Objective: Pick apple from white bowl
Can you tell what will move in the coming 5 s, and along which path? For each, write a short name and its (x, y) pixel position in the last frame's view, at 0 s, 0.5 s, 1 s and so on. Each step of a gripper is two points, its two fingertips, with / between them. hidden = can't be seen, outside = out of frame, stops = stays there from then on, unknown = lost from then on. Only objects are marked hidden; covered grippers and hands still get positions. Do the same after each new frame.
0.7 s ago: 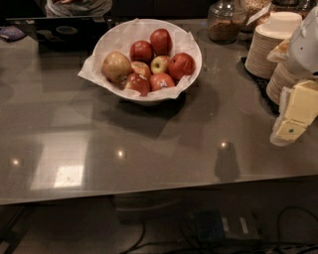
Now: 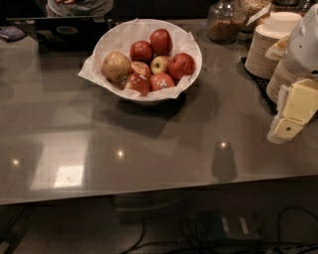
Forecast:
robot gripper: (275, 138)/(267, 55) (265, 132)/(258, 48) (254, 127)/(249, 41) (213, 109)/(212, 27) (185, 98)/(186, 16) (179, 95)/(180, 13) (166, 90)/(168, 15) (150, 85)/(153, 18) (133, 79)/(137, 22) (131, 77)/(131, 27) (130, 76)/(129, 31)

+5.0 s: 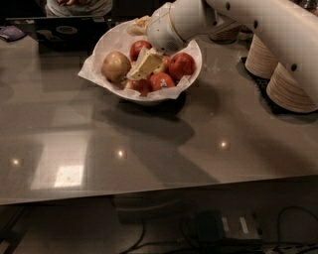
large yellow-red apple: (117, 67) (117, 67) (117, 67) (117, 67) (117, 67) (117, 67) (117, 67) (117, 66) (118, 64) (120, 61) (124, 56)
robot gripper: (130, 76)/(129, 31) (127, 76)/(125, 33) (122, 77)/(119, 36) (118, 79)/(114, 39) (115, 82)/(111, 43) (115, 84)/(111, 46) (114, 82)/(111, 48) (113, 79)/(111, 48) (113, 77)/(113, 46) (115, 72)/(116, 41) (122, 68)/(120, 35)

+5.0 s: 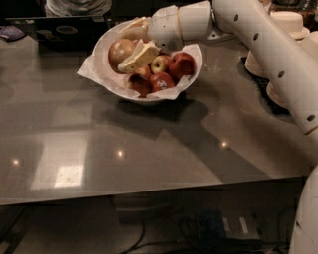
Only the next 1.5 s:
large yellow-red apple: (124, 56) (133, 45) (146, 47) (156, 54)
robot gripper: (122, 68)/(120, 35) (130, 57)/(128, 24) (142, 60)/(141, 26) (151, 67)/(151, 32)

